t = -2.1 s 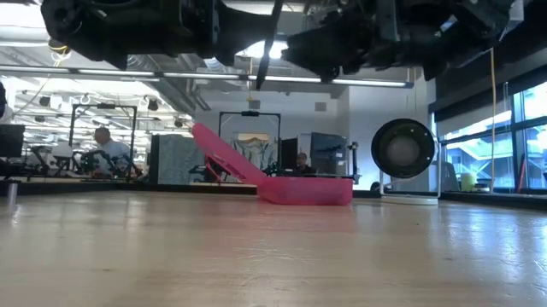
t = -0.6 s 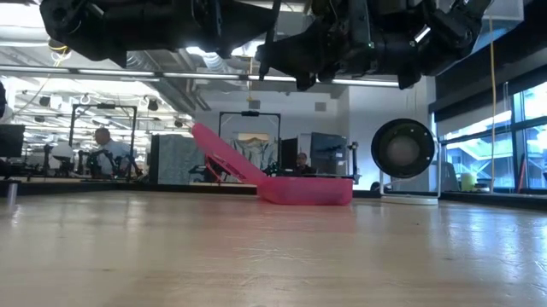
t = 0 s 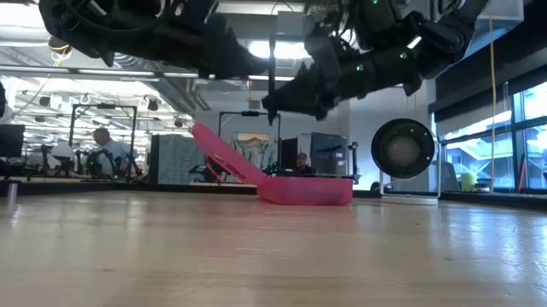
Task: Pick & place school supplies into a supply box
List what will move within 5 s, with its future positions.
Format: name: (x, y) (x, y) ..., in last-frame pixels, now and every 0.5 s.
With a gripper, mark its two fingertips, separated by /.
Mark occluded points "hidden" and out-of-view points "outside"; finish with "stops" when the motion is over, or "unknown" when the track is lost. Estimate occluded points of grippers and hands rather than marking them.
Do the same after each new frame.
black pen: (272, 81) (295, 136) (307, 153) hidden hidden hidden hidden hidden hidden hidden hidden
pink supply box with hinged lid: (277, 176) (277, 176) (277, 176) (277, 176) (277, 176) (277, 176) (279, 173) (283, 168) (289, 163) (302, 166) (317, 181)
robot's left gripper: (265, 68)/(271, 64) (246, 84)/(251, 78) (246, 87)/(250, 81) (245, 88)/(250, 82) (195, 105)/(201, 95) (167, 148)/(175, 147) (197, 150)/(206, 148) (222, 129)/(230, 125) (241, 140)/(248, 135) (267, 135)/(275, 132) (288, 167)/(296, 165)
robot's right gripper: (262, 103)/(263, 105) (296, 151)/(298, 153) (313, 167)/(315, 168) (312, 185)/(314, 186) (310, 185)/(316, 187) (310, 184)/(316, 187) (309, 184)/(315, 187) (299, 178)/(304, 181) (304, 134)/(309, 134) (347, 94)/(351, 97) (362, 112)/(366, 114)

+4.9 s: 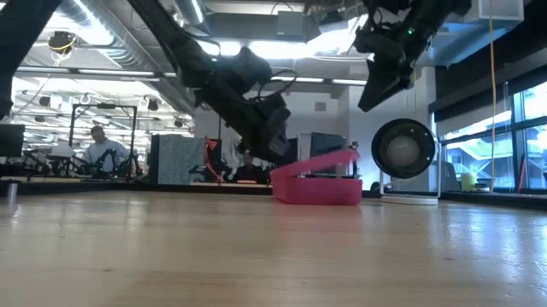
pink supply box with hinged lid: (316, 180) (318, 186) (314, 186) (307, 186) stops
robot's left gripper: (286, 164)/(294, 161) (291, 167)/(296, 167) (286, 170)/(290, 171) (283, 172)/(285, 173) (282, 157)/(286, 156) (259, 95)/(259, 87) (214, 65)/(206, 51) (185, 79)/(179, 67) (178, 78)/(173, 66) (167, 72)/(162, 61) (158, 69)/(153, 58)
robot's right gripper: (360, 107)/(364, 110) (362, 115)/(366, 117) (363, 115)/(366, 117) (363, 115)/(366, 117) (363, 115)/(366, 117) (376, 86)/(373, 93) (382, 83)/(373, 91) (396, 96)/(386, 104) (413, 83)/(403, 92) (424, 70)/(414, 79) (440, 59)/(429, 68)

